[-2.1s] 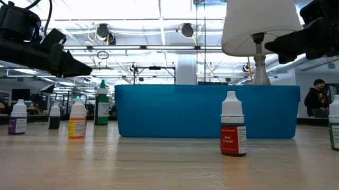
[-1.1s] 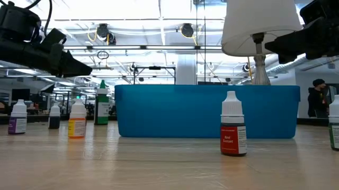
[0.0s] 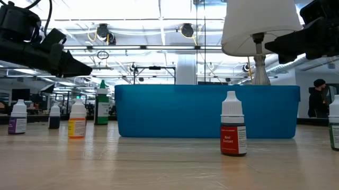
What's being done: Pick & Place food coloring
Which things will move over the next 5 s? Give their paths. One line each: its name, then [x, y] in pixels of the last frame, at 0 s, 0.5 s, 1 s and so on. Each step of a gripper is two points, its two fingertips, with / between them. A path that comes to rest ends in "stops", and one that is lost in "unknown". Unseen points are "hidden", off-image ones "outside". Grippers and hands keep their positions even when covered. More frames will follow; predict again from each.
robot's right gripper: [274, 48]/[268, 51] [273, 39]/[267, 44] [266, 32]/[262, 39] [299, 31]/[299, 44] outside outside outside outside outside outside outside

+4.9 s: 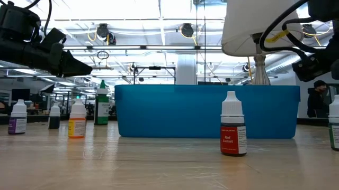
robot's right gripper: outside outside [269, 36]/[269, 39] [201, 20]/[201, 22] [232, 91]/[231, 91] [242, 114]/[241, 112] [235, 109]/[234, 107] [246, 65]/[248, 65] [275, 75]/[280, 73] [270, 102]/[277, 99] [272, 107]/[278, 105]

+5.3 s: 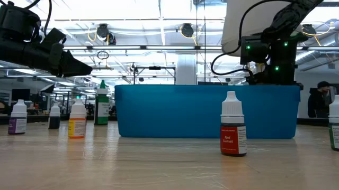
dark food coloring bottle: hidden hidden hidden [247, 72] [222, 51] hidden hidden hidden hidden hidden hidden
robot's right gripper: [270, 108]/[276, 105] [272, 107]/[275, 106] [267, 105]/[268, 104] [251, 73]/[251, 74] [222, 48]/[222, 50] [239, 101]/[238, 101] [255, 103]/[254, 102] [252, 102]/[250, 102] [249, 92]/[248, 93] [276, 25]/[271, 34] outside

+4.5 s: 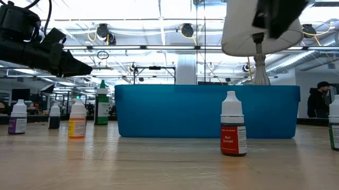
green food coloring bottle with white cap: [338, 123] [338, 123] [338, 123] [338, 123] [338, 123] [338, 124] [338, 124] [338, 123] [315, 46] [251, 44] [213, 42]
robot's right gripper: [276, 25]/[271, 34] outside outside outside outside/[327, 109] outside/[333, 128] outside/[328, 127] outside/[329, 126] [320, 54]/[309, 60] [214, 3]/[212, 6] [216, 72]/[215, 72]

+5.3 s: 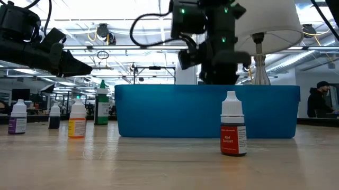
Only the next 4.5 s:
red food coloring bottle: [233, 125] [233, 125] [233, 125] [233, 125] [233, 125] [233, 125] [241, 126] [231, 83] [222, 40] [216, 15]
robot's right gripper: [221, 102]/[220, 102] [221, 116]/[218, 114] [211, 83]/[209, 84] outside [258, 64]/[228, 65] [265, 94]/[232, 93] [257, 111]/[227, 110] [257, 112]/[240, 112] [254, 105]/[245, 106] [226, 5]/[224, 7]

